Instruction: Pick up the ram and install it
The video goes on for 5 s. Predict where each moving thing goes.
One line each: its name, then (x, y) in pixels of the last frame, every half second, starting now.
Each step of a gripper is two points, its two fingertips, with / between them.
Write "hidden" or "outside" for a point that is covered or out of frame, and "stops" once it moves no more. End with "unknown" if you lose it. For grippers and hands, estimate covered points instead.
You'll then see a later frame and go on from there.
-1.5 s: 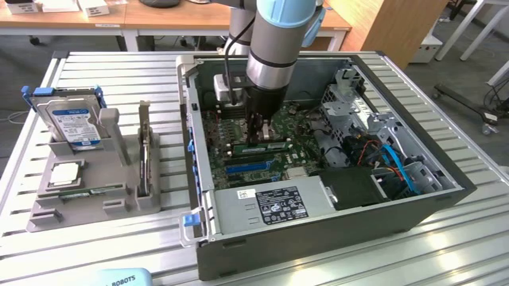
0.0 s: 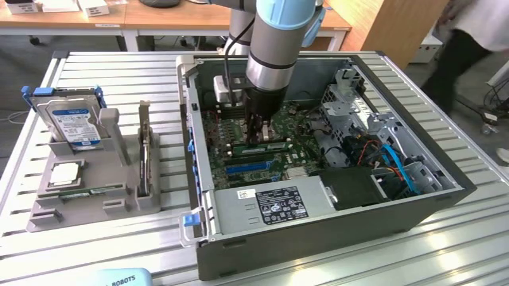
gripper: (251, 146)/(251, 146) (251, 146)/(251, 146) (251, 146)/(251, 146) (251, 146)/(251, 146) (251, 146)/(251, 146) (251, 144)/(251, 144) (252, 141)/(252, 141) (253, 137)/(253, 138) (253, 134)/(253, 134) stops

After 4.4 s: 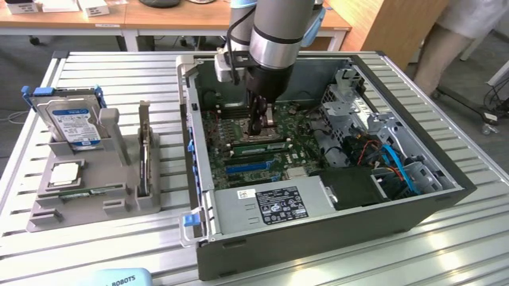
gripper: (254, 133)/(254, 133) (254, 132)/(254, 133) (257, 132)/(257, 132) (261, 132)/(261, 132) (266, 131)/(266, 131) (270, 131)/(270, 131) stops

